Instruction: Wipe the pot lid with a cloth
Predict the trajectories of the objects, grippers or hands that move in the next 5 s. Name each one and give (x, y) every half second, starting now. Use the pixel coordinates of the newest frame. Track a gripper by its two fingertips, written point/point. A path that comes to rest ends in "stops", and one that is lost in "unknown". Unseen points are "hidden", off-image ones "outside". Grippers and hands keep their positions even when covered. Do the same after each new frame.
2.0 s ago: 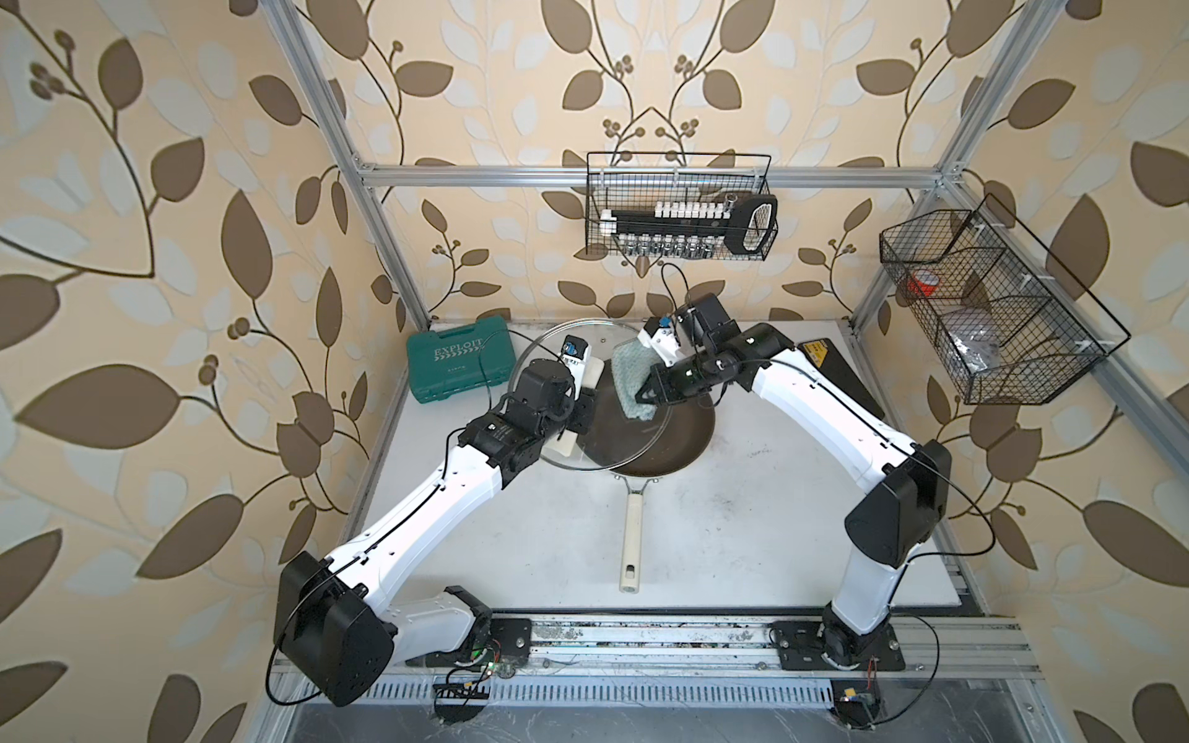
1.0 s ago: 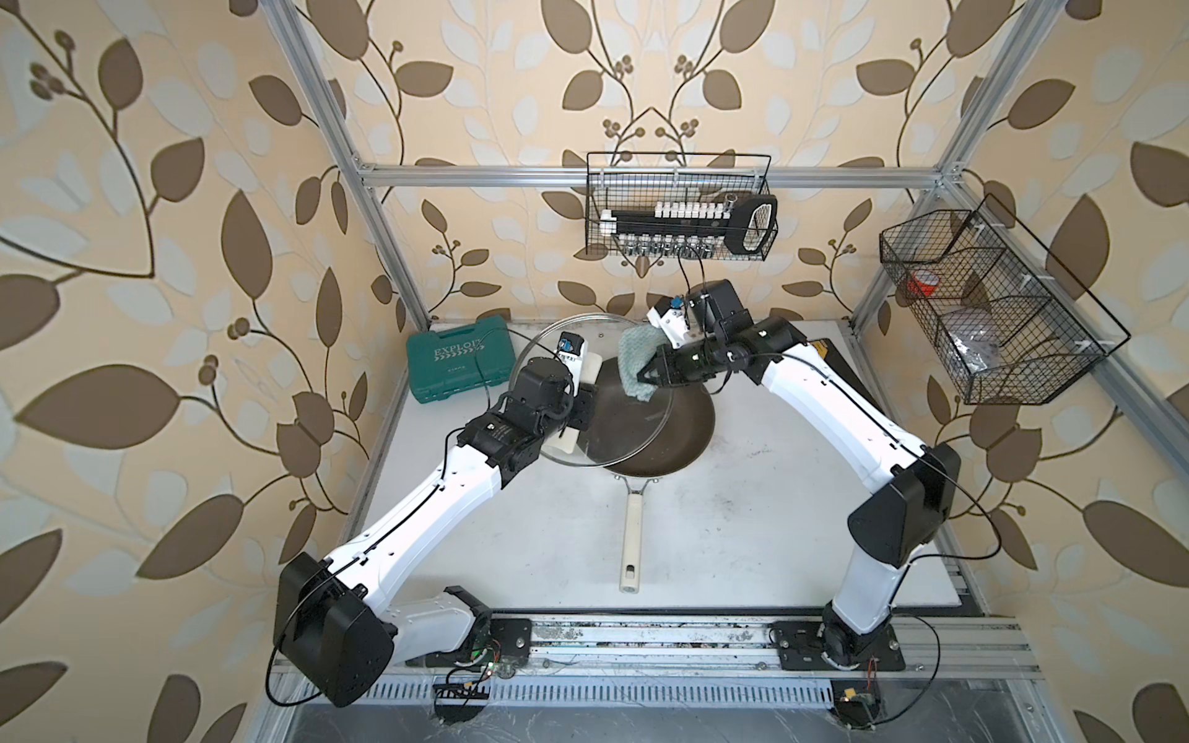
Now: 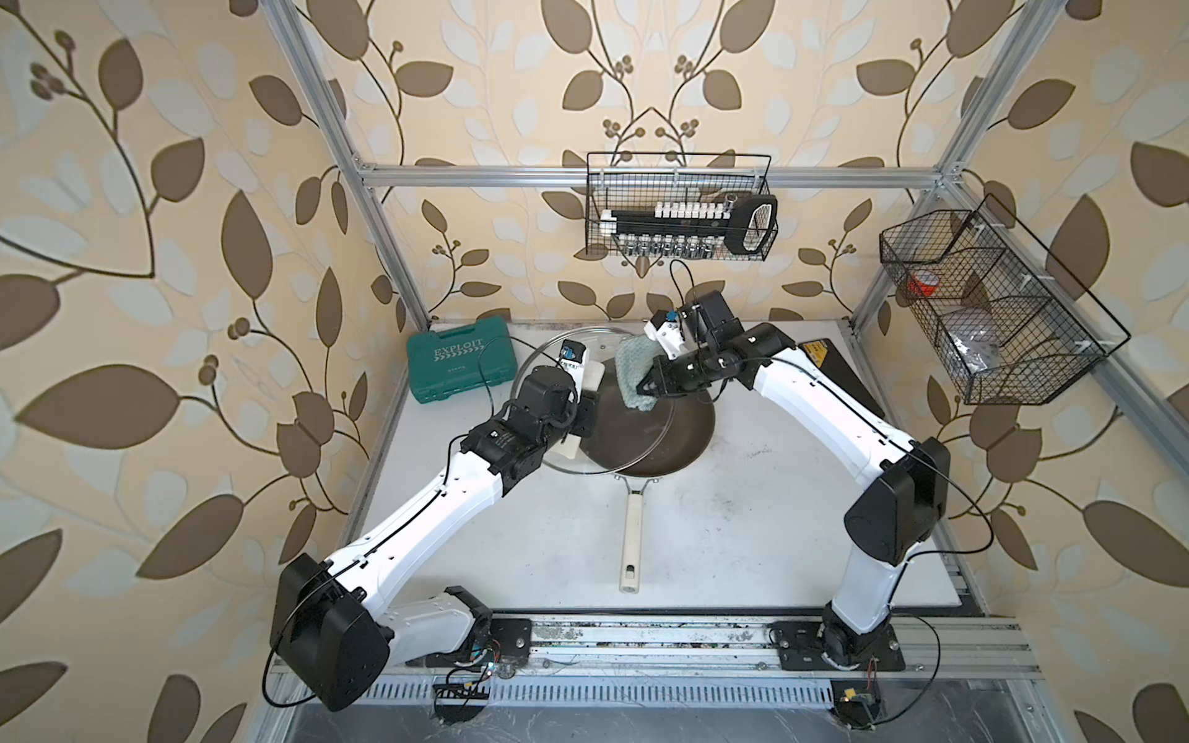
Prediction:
glass pot lid: (593, 399) (578, 381) (582, 379) (598, 381) (621, 399) (639, 396) (637, 401) (639, 404) stops
light green cloth: (637, 371) (615, 409) (635, 423) (712, 417) (769, 427) (762, 464) stops
robot's left gripper: (576, 389)/(596, 394) (566, 377)/(586, 376) (559, 375)/(579, 371) (578, 371)/(597, 367) (604, 391)/(622, 389) (623, 384)/(642, 385) (627, 390)/(646, 392) (630, 392)/(649, 395) stops
robot's right gripper: (639, 390)/(641, 390) (621, 431)/(622, 431) (617, 468)/(618, 468) (711, 442)/(713, 442) (773, 445)/(775, 445) (766, 482)/(768, 482) (761, 474)/(771, 476) (753, 455)/(798, 464) (763, 448)/(811, 456) stops

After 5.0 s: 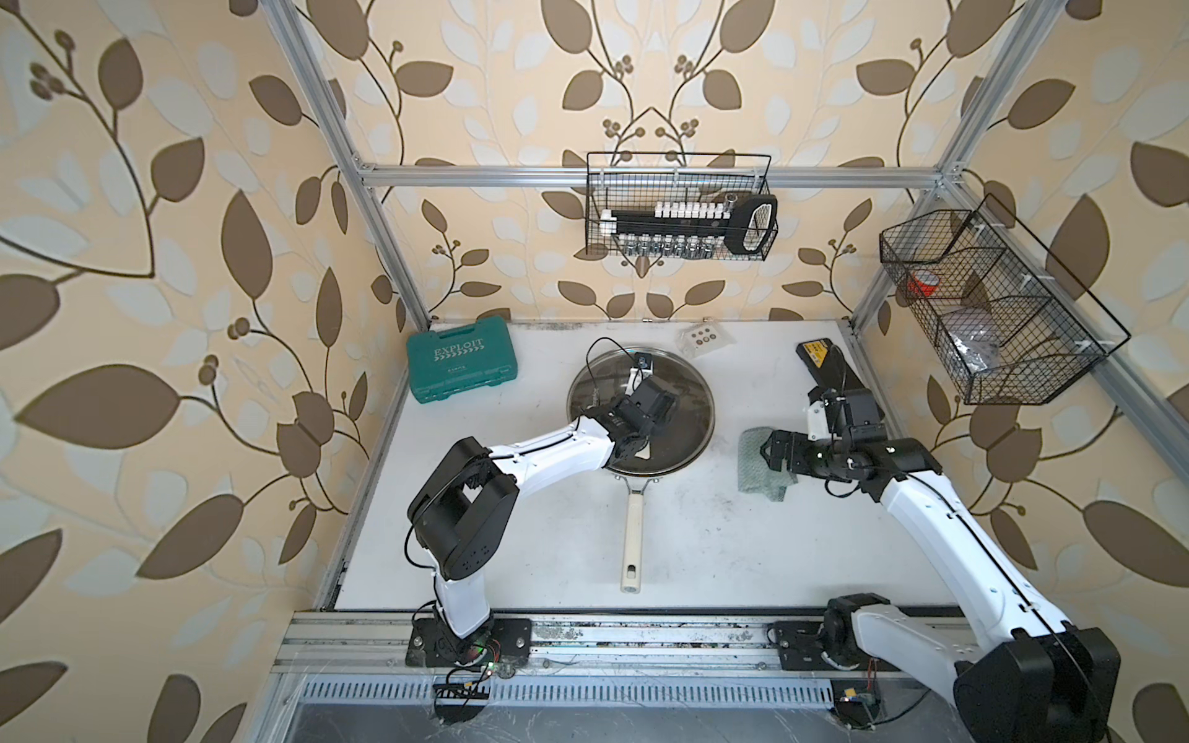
robot's left gripper: (630, 401)/(649, 403) (629, 402)/(648, 403) (626, 405)/(645, 405) (625, 405)/(645, 405) (625, 404)/(644, 405) (615, 383)/(662, 386) (523, 398)/(568, 396) (479, 436)/(524, 429) (474, 430)/(519, 423) (478, 436)/(523, 432) (487, 442)/(530, 441)
robot's right gripper: (764, 451)/(812, 460) (764, 452)/(812, 461) (765, 452)/(812, 461) (765, 453)/(813, 461) (765, 453)/(813, 461) (764, 451)/(812, 459) (755, 447)/(801, 449) (751, 429)/(796, 423) (760, 431)/(806, 428) stops

